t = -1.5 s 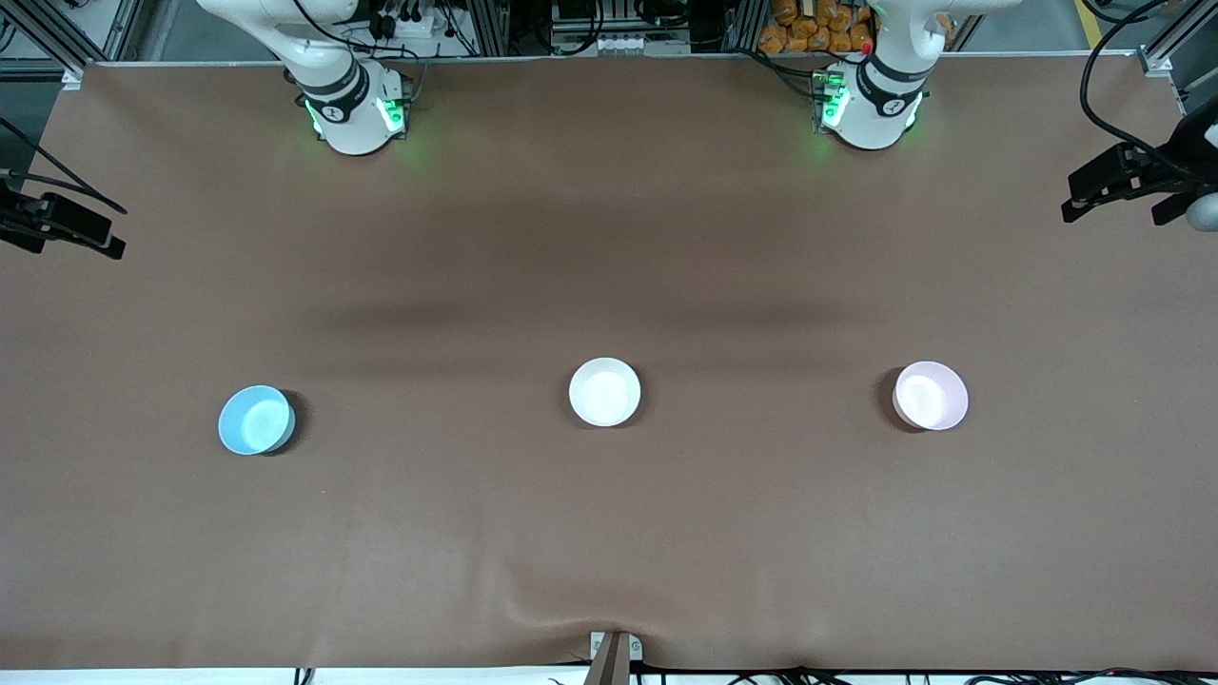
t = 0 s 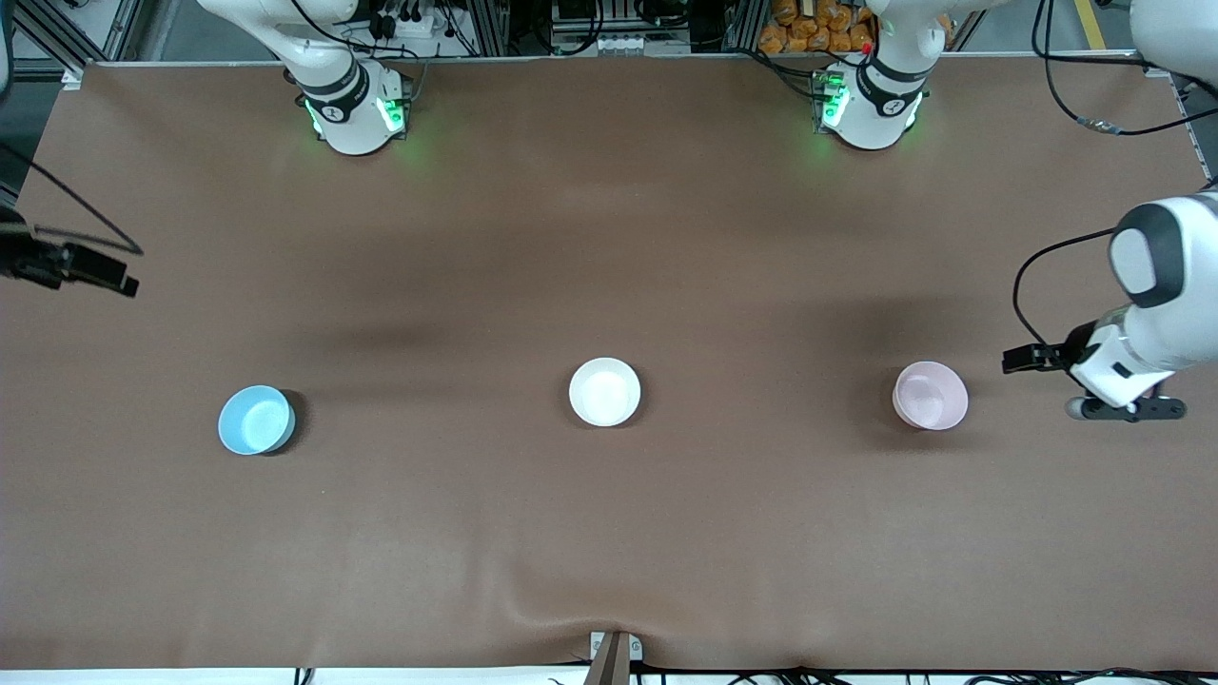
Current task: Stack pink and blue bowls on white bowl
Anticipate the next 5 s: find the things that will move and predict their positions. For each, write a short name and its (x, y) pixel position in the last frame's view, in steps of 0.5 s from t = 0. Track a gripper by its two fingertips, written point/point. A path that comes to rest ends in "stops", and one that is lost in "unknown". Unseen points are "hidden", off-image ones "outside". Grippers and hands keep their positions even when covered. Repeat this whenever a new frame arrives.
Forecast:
pink bowl: (931, 396) (931, 396) (931, 396) (929, 396) (916, 399) (904, 401) (800, 399) (697, 396) (657, 388) (617, 380) (599, 384)
blue bowl: (257, 421) (257, 421) (257, 421) (257, 421) (257, 421) (257, 421) (260, 421) (263, 422) (240, 419) (217, 415) (202, 407)
robot's left gripper: (1009, 369)/(1067, 368) (976, 378)/(1016, 378) (958, 393)/(987, 395) (964, 394)/(978, 395) (965, 395)/(966, 395) (943, 403)/(944, 404) (854, 409)/(855, 409) (734, 391)/(735, 391) (664, 383)/(665, 383) (642, 373)/(643, 373) (634, 378)/(635, 378)
robot's right gripper: (64, 282)/(133, 289) (100, 362)/(159, 373) (142, 405)/(195, 416) (179, 411)/(227, 422) (188, 413)/(235, 424) (193, 413)/(240, 423) (214, 412)/(249, 420) (240, 416)/(242, 417) (220, 424)/(222, 424) (186, 416)/(188, 417) (177, 404)/(179, 404)

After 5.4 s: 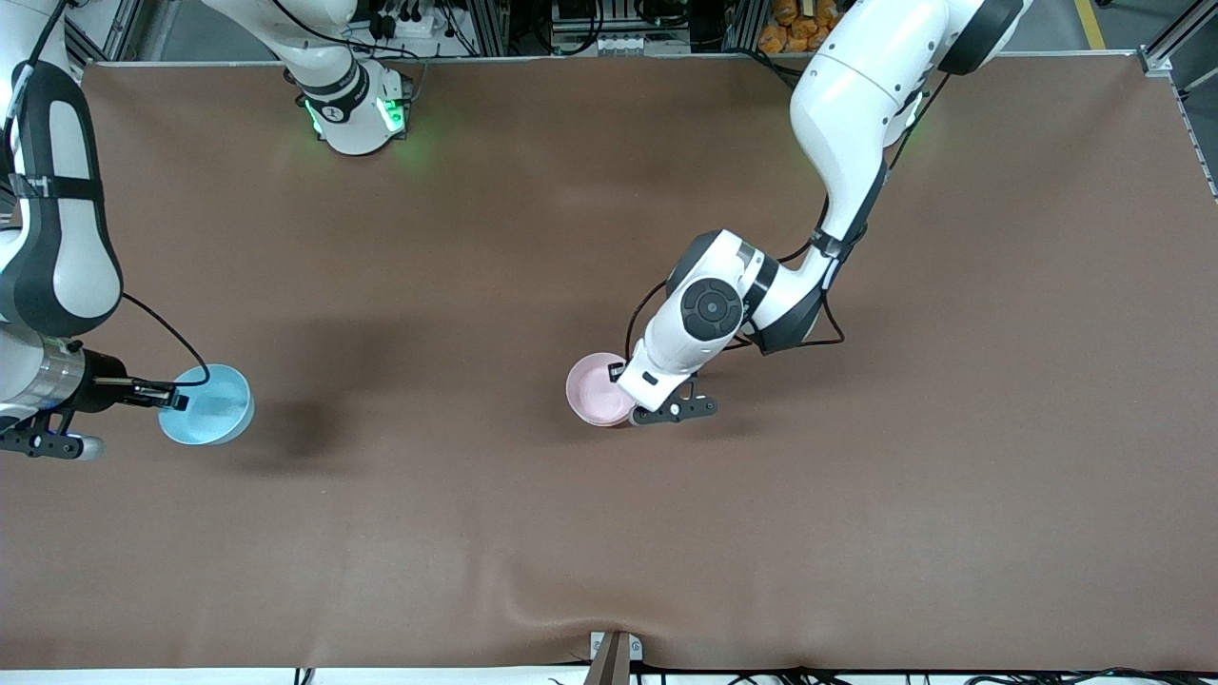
blue bowl: (206, 405) (211, 403) (225, 401) (325, 391) (426, 381) (502, 376) (546, 377) (590, 379) (597, 380) (602, 384) (603, 390)
robot's left gripper: (635, 382)/(635, 382) (627, 387)/(647, 384) (644, 416)/(697, 408) (723, 432)/(784, 424) (857, 444)/(925, 443) (968, 357)/(1046, 362) (1020, 240)/(1105, 246) (1050, 230)/(1135, 235) stops
robot's right gripper: (181, 403)/(183, 403) (186, 402)/(188, 402) (201, 399)/(203, 400) (288, 393)/(290, 394) (402, 372)/(404, 372) (494, 366)/(496, 366) (541, 372)/(543, 372) (564, 368)/(565, 369) (573, 365)/(575, 366) (576, 370)/(577, 371) (562, 372)/(585, 384)

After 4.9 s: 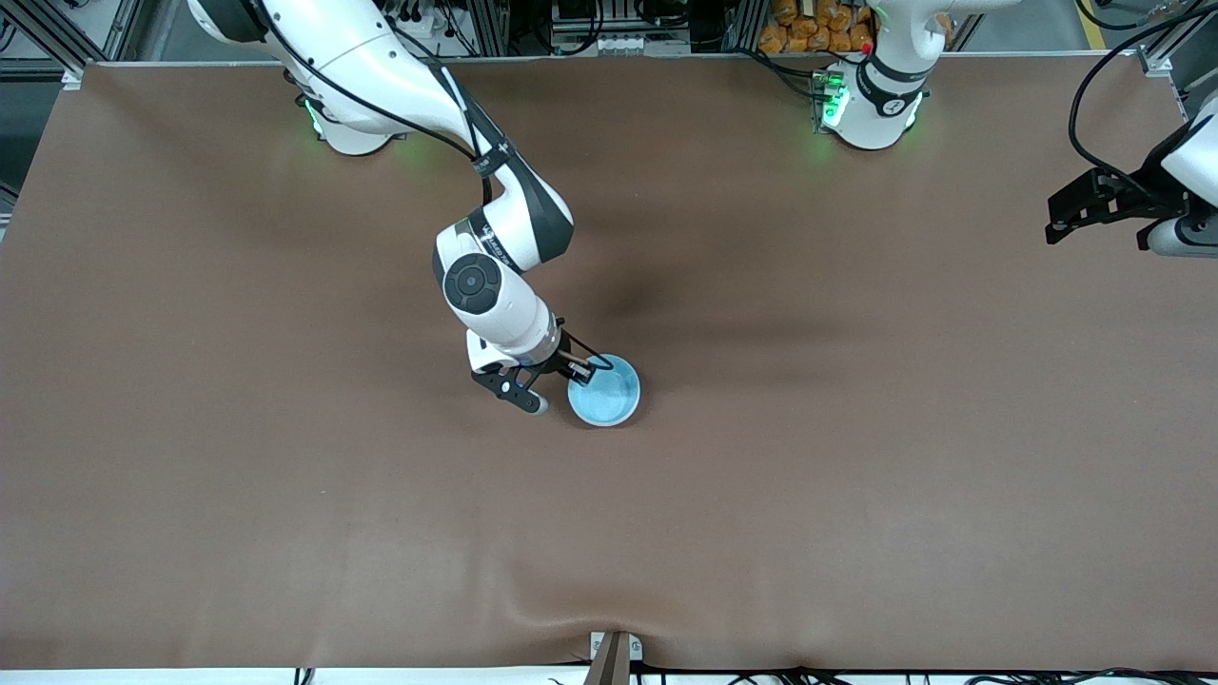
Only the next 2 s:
robot's right gripper: (566, 371)/(583, 380) (463, 378)/(509, 401) (283, 374)/(337, 392) (138, 322)/(199, 325) (86, 258)/(158, 262)

